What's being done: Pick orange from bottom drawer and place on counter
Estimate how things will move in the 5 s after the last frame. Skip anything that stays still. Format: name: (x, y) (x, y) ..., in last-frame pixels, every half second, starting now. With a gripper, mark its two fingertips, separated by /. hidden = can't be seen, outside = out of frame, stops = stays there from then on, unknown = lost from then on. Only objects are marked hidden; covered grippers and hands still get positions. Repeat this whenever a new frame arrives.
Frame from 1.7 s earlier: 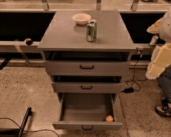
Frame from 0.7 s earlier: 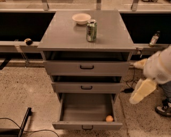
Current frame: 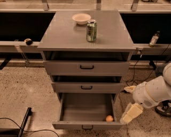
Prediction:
white gripper with yellowish fingers: (124, 89)/(122, 122) (121, 87)/(119, 119) (116, 89)/(116, 119) (112, 92)/(113, 121) (110, 93)/(111, 121) (111, 92)/(116, 119) (110, 92)/(119, 117) (109, 92)/(120, 116) (110, 94)/(118, 117) (111, 97)/(116, 118) (109, 101)/(113, 118)

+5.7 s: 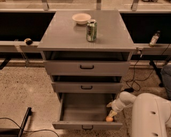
white gripper with yellowish fingers: (107, 106)/(109, 117) (105, 108)/(107, 119) (105, 111)/(107, 120) (105, 113)/(107, 121) (105, 113)/(107, 121) (106, 111)/(108, 122) (106, 111)/(109, 123) (106, 112)/(109, 124) (106, 114)/(109, 124) stops

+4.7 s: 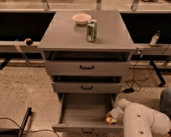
orange: (109, 120) (110, 117) (110, 111) (110, 107) (110, 103) (109, 99) (108, 94) (107, 91) (107, 88) (105, 83) (99, 74)
white gripper with yellowish fingers: (106, 116)/(109, 124) (107, 113)/(109, 122) (107, 106)/(109, 116) (107, 102)/(108, 113) (107, 98)/(108, 109) (106, 94)/(107, 105) (104, 89)/(106, 101) (104, 86)/(106, 98) (103, 82)/(105, 95) (100, 77)/(103, 90) (95, 67)/(97, 82)

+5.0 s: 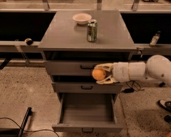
orange: (99, 74) (102, 63) (109, 52) (108, 50) (103, 43) (100, 36) (101, 31) (106, 32) (111, 33) (113, 33) (113, 32)
white gripper with yellowish fingers: (95, 67)/(97, 82) (98, 56)/(99, 70) (106, 45)/(105, 59) (105, 42)/(104, 56) (100, 35)/(98, 49) (98, 28)/(95, 42) (99, 23)/(95, 37) (105, 25)/(100, 37) (111, 26)/(104, 38) (113, 26)/(106, 37) (113, 25)/(107, 36)

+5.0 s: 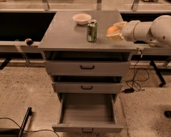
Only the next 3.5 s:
orange: (113, 32) (114, 33) (115, 34) (115, 34) (115, 34) (115, 35) (117, 37) (117, 37)
white gripper with yellowish fingers: (113, 25)/(107, 36) (114, 26)/(108, 36) (115, 28)/(108, 37) (115, 28)/(108, 37) (115, 28)/(108, 37) (117, 27)/(108, 39) (124, 23)/(107, 45) (125, 24)/(109, 46)

